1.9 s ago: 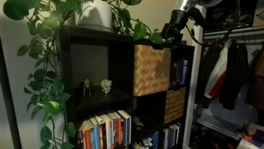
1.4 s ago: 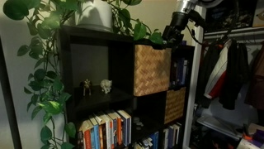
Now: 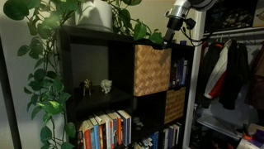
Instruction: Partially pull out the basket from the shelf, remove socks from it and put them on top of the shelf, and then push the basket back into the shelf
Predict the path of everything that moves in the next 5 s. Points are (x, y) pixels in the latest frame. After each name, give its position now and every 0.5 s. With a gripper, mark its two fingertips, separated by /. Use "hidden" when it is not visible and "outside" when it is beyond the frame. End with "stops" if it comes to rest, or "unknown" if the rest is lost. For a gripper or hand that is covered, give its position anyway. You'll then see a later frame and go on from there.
gripper: (166, 49)/(163, 49) (161, 49)/(164, 51) (158, 47)/(162, 51) (158, 47)/(162, 51) (157, 45)/(160, 51) (156, 48)/(160, 54) (154, 50)/(159, 57) (154, 54)/(159, 60) (155, 53)/(161, 59) (155, 51)/(161, 56) (157, 50)/(163, 54)

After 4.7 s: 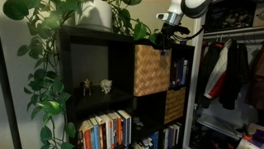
gripper: (156, 50)/(162, 55) (158, 50)/(165, 54) (162, 50)/(170, 53) (163, 50)/(171, 53) (165, 49)/(171, 52) (168, 45)/(171, 48) (170, 46)/(167, 48) (167, 47)/(161, 49) (166, 51)/(160, 53) (162, 52)/(159, 53) (161, 52)/(160, 52)

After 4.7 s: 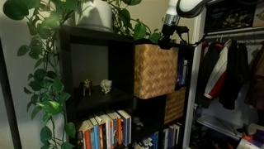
black sock: hidden (164, 45) (166, 41) (169, 38) (173, 36) (174, 36) (170, 39) (167, 41) stops
gripper: (161, 53)/(159, 53) (161, 50)/(160, 50) (165, 39)/(165, 39) (172, 32)/(172, 33) (177, 27)/(176, 28) (176, 29)/(175, 30) (168, 34)/(167, 34) (164, 39)/(163, 39) (163, 35)/(158, 35) (166, 29)/(159, 31) (169, 30)/(162, 32)

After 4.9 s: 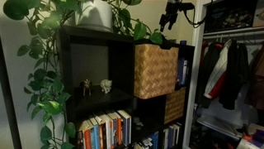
gripper: (169, 29)/(162, 31) (168, 37)/(161, 37) (170, 47)/(162, 48) (167, 52)/(160, 52) (167, 52)/(159, 52) (167, 52)/(159, 53) (164, 57)/(156, 59) (160, 59)/(155, 60) (157, 54)/(155, 54) (156, 47)/(156, 47) (160, 40)/(159, 40)

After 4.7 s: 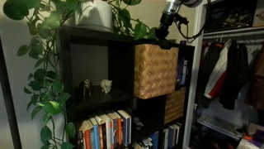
black sock: (163, 43) (165, 40) (167, 36) (167, 32) (164, 28) (162, 24) (162, 22) (160, 31) (161, 35) (162, 38) (163, 38)
gripper: (157, 45)/(157, 45) (161, 37)/(161, 37) (165, 30)/(165, 30) (167, 24)/(166, 25) (162, 19)/(162, 19) (161, 13)/(161, 14) (162, 9)/(161, 9) (159, 24)/(158, 25) (158, 31)/(158, 31) (158, 40)/(157, 40) (160, 39)/(157, 40)

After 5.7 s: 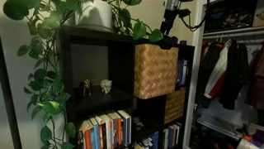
black sock: (169, 41) (170, 42) (170, 42) (170, 42) (170, 42) (170, 42) (170, 42) (170, 42) (170, 41) (169, 37) (170, 31)
gripper: (167, 35)/(162, 38) (167, 35)/(162, 38) (169, 35)/(165, 38) (172, 36)/(167, 39) (174, 42)/(168, 44) (171, 47)/(165, 49) (169, 50)/(164, 51) (167, 52)/(165, 52) (166, 50)/(166, 50) (170, 43)/(170, 43) (170, 33)/(169, 33)

